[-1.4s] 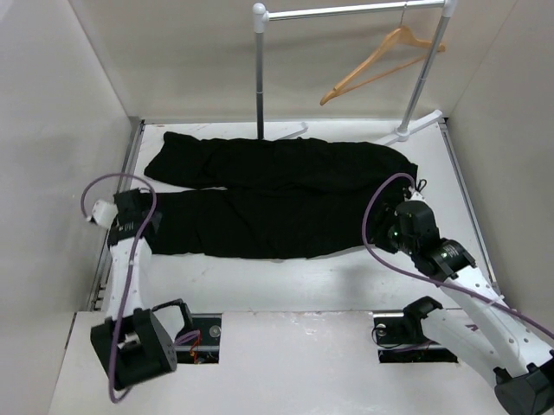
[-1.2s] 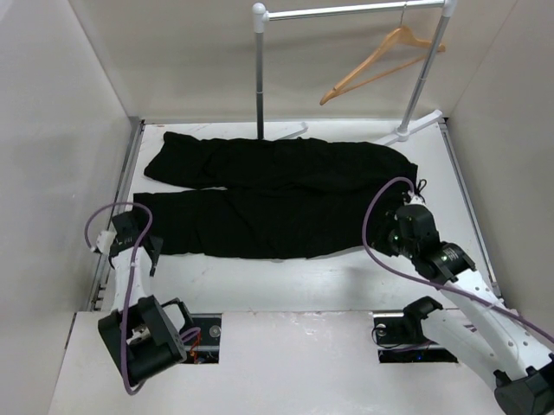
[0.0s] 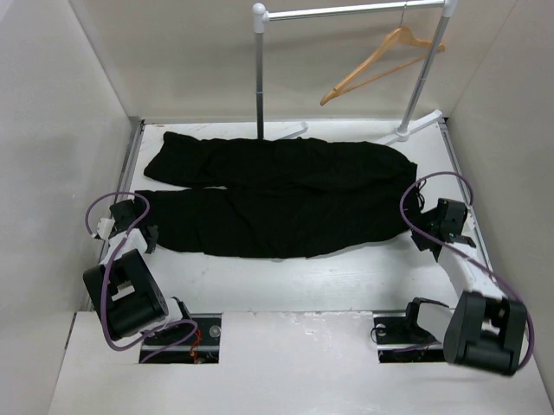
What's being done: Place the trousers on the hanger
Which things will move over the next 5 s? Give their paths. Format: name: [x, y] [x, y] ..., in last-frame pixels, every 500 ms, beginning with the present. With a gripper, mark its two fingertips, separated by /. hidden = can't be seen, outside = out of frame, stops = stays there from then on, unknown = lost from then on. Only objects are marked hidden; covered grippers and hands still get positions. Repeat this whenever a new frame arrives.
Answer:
black trousers: [279, 195] [281, 195] [284, 195] [283, 186] [284, 166] [285, 161] [284, 163] [284, 163] [284, 168] [283, 185] [282, 207]
robot's left gripper: [153, 243]/[154, 241] [153, 244]/[154, 242] [136, 250]/[136, 247] [133, 173]/[134, 171] [145, 120]/[146, 119] [148, 147]/[158, 133] [164, 191]/[174, 164] [166, 181]/[174, 156] [170, 177]/[171, 175] [145, 208]/[147, 204] [130, 246]/[135, 237]
robot's right gripper: [407, 222]/[413, 234] [403, 230]/[403, 230] [405, 233]/[405, 233] [413, 209]/[413, 209] [406, 152]/[406, 152] [401, 133]/[410, 147] [398, 171]/[408, 186] [402, 183]/[410, 199] [407, 189]/[407, 189] [412, 193]/[412, 193] [414, 226]/[414, 226]

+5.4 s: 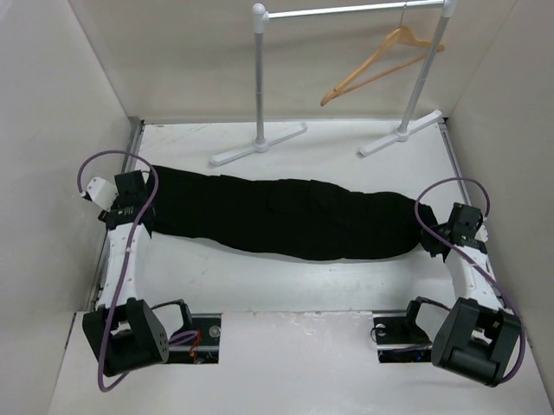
black trousers: [286, 216] [289, 216] [289, 217] [292, 218] [319, 215] [344, 211] [309, 211] [287, 218] [287, 221] [287, 218] [284, 215]
robot's left gripper: [130, 223]/[139, 209] [149, 216]/[156, 207] [154, 243]/[158, 235] [157, 213]/[161, 203] [201, 213]/[208, 205] [250, 198]/[262, 190] [180, 222]/[188, 210] [172, 226]/[179, 212] [241, 214]/[253, 206] [230, 227]/[242, 219] [217, 234]/[230, 225]
robot's right gripper: [420, 236]/[421, 237] [426, 216]/[432, 237] [422, 224]/[431, 248] [425, 226]/[429, 244] [449, 200]/[449, 201] [447, 159]/[448, 160] [309, 148]/[311, 149] [228, 215]/[250, 216] [347, 197]/[358, 203] [354, 200]/[356, 201] [348, 179]/[358, 186]

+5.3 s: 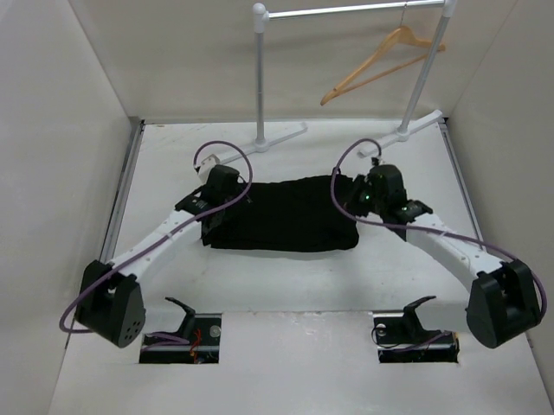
black trousers: [283, 215] [271, 216] [262, 216] [264, 217] [265, 217] [267, 217] [272, 214] stops
robot's left gripper: [238, 205]/[247, 199] [199, 216]/[206, 209] [214, 202]/[224, 194] [204, 231]/[211, 224] [217, 202]/[223, 198] [234, 216]/[240, 213] [228, 221]/[235, 217] [241, 204]/[243, 203] [236, 211]/[243, 208] [231, 213]/[239, 210] [232, 214]/[240, 211]
robot's right gripper: [336, 202]/[336, 202] [344, 246]/[344, 246] [325, 215]/[325, 215] [322, 236]/[322, 236] [328, 191]/[328, 192] [312, 189]/[312, 189] [311, 180]/[319, 189] [338, 131]/[339, 131] [347, 73]/[360, 82] [340, 79]/[351, 87] [339, 82]/[343, 85]

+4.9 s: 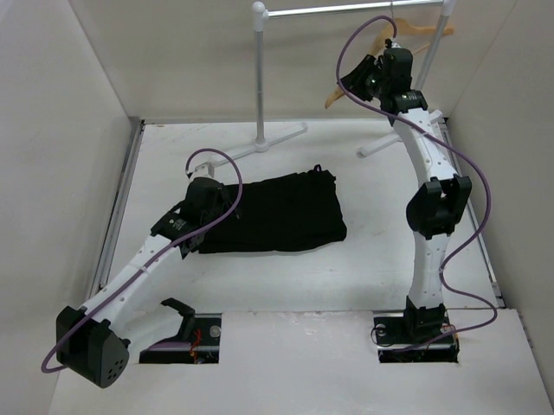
wooden hanger: [388, 54] [386, 49] [359, 64] [352, 61] [352, 71] [354, 116] [357, 163] [357, 187] [351, 208] [335, 209] [331, 207]
robot's left gripper: [232, 214]/[240, 211] [232, 213]/[241, 210] [233, 205]/[245, 200] [233, 202]/[248, 196] [239, 188]/[254, 182] [283, 151]/[302, 147] [327, 157]/[348, 155] [347, 158]/[351, 157] [339, 188]/[343, 187] [321, 196]/[325, 195] [316, 193]/[320, 191]
robot's right gripper: [339, 82]/[344, 85] [337, 78]/[342, 81] [321, 101]/[325, 103] [320, 106]/[324, 108] [320, 113]/[324, 114] [326, 159]/[329, 160] [334, 203]/[338, 204] [341, 217]/[345, 219] [361, 219]/[366, 221] [345, 208]/[351, 212] [330, 199]/[339, 203]

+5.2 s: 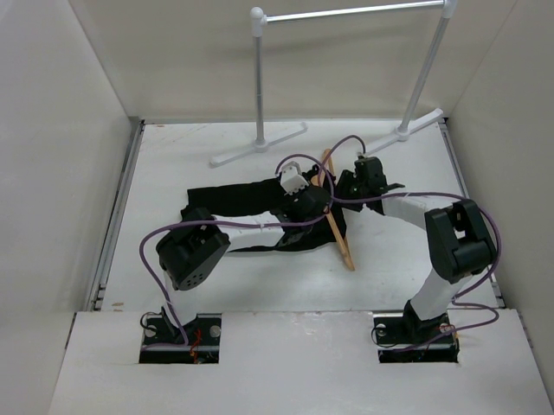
black trousers: [271, 214] [271, 214] [271, 214] [282, 214] [293, 214] [294, 214] [295, 204] [303, 189] [312, 189] stops
wooden hanger: [330, 206] [330, 206] [330, 206] [317, 207] [299, 211] [290, 215] [293, 199] [301, 172] [305, 171] [309, 172] [320, 164]
robot's left gripper: [316, 193]/[320, 191] [317, 194]/[320, 192] [315, 194]/[319, 192] [302, 196]/[305, 194] [278, 199]/[282, 197] [277, 196]/[281, 195] [287, 179]/[292, 178] [292, 141]/[298, 140] [303, 148]/[309, 148] [303, 141]/[312, 141] [277, 117]/[322, 116]
robot's right gripper: [329, 200]/[340, 204] [334, 197]/[344, 201] [334, 207]/[334, 207] [349, 188]/[349, 188] [365, 188]/[365, 188] [362, 199]/[362, 199] [354, 183]/[366, 192] [321, 193]/[334, 192] [285, 213]/[298, 209] [282, 211]/[286, 211] [293, 194]/[297, 195]

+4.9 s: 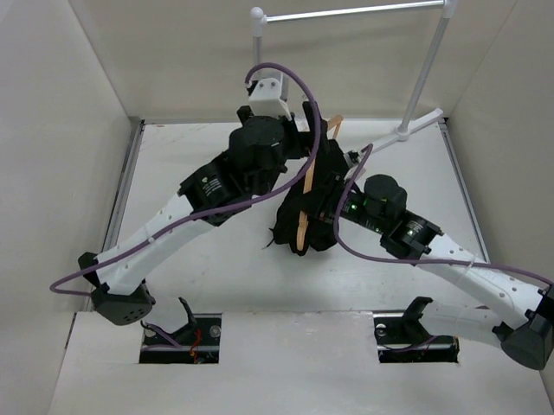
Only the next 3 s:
black trousers: [312, 196] [335, 152] [341, 125] [343, 122] [342, 112] [347, 102] [348, 107]
wooden hanger: [315, 174] [342, 115] [351, 83] [353, 76] [351, 73] [354, 62] [351, 67]
robot's left gripper: [282, 123]/[326, 122] [234, 133]/[277, 130] [210, 208]/[246, 201] [207, 218]/[240, 207] [204, 218]/[235, 205] [207, 221]/[239, 208] [224, 233]/[255, 223]
robot's right gripper: [290, 199]/[293, 200] [308, 138]/[310, 140] [321, 86]/[323, 90] [320, 90]/[322, 94] [323, 79]/[332, 95] [349, 123]/[367, 138] [370, 216]/[393, 231]

